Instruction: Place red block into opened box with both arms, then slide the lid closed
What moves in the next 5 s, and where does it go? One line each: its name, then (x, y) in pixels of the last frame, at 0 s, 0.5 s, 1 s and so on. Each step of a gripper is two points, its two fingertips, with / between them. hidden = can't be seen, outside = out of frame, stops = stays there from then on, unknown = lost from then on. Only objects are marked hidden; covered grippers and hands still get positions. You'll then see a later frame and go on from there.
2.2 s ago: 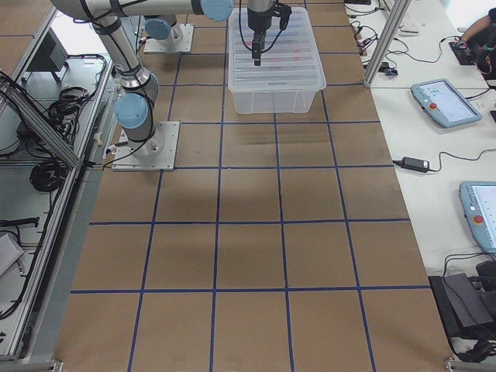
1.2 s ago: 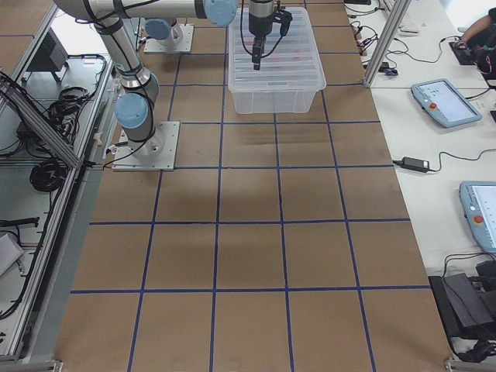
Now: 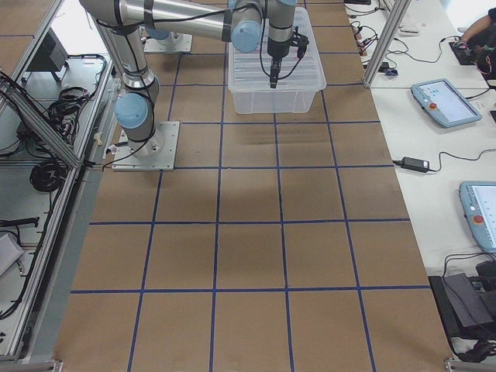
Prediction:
clear plastic lid: (274, 47) (274, 47) (275, 50) (275, 53) (276, 56) (276, 59) (276, 62) (276, 66) (275, 70) (275, 75) (275, 76)
robot's left gripper: outside outside outside outside outside outside/(270, 2) (273, 8)/(273, 15) (273, 16)/(273, 23) (272, 19)/(271, 25) (274, 17)/(274, 20) outside/(282, 1)
robot's right gripper: (280, 76)/(277, 91) (283, 83)/(280, 98) (284, 87)/(281, 102) (285, 92)/(281, 107) (286, 97)/(283, 113) (288, 104)/(284, 120) (288, 105)/(285, 121) (288, 110)/(286, 127) (287, 117)/(287, 135) (287, 121)/(287, 139) (286, 124)/(287, 142)

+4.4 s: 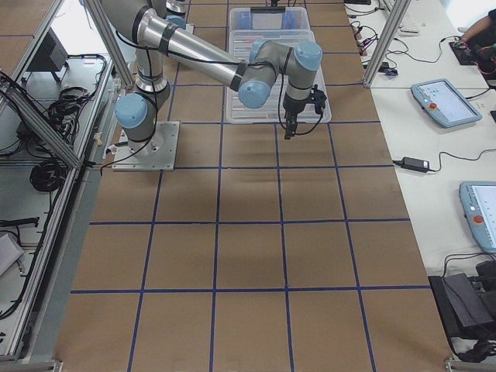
robot's left gripper: (273, 19)/(272, 22) (281, 1)/(281, 4) outside (280, 10)/(280, 14) (277, 25)/(278, 29) (273, 38)/(273, 42) (271, 38)/(271, 46) (272, 29)/(273, 39) (273, 21)/(274, 29) outside/(273, 0) outside
robot's right gripper: (287, 120)/(287, 138) (286, 123)/(287, 141) (286, 124)/(287, 142) (286, 125)/(287, 142) (286, 120)/(287, 138) (282, 105)/(283, 123) (280, 99)/(280, 116) (279, 100)/(280, 117) (279, 100)/(279, 118) (278, 102)/(278, 119) (277, 112)/(277, 129)

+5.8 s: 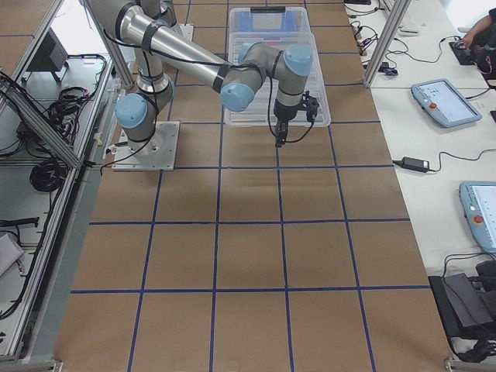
clear plastic lid: (274, 77) (274, 77) (274, 76) (275, 72) (275, 65) (275, 56) (274, 51) stops
robot's right gripper: (279, 130)/(278, 148) (279, 129)/(278, 148) (279, 130)/(278, 148) (279, 125)/(279, 143) (281, 113)/(280, 130) (280, 101)/(279, 117) (279, 96)/(278, 111) (279, 94)/(278, 110) (278, 93)/(278, 108) (284, 87)/(283, 102) (272, 64)/(271, 80)

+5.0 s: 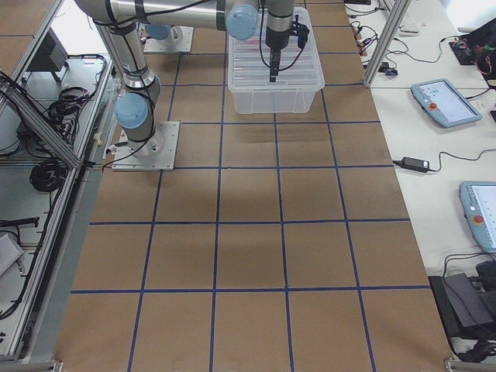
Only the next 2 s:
robot's right gripper: (274, 66)/(273, 82) (261, 53)/(261, 69) stops

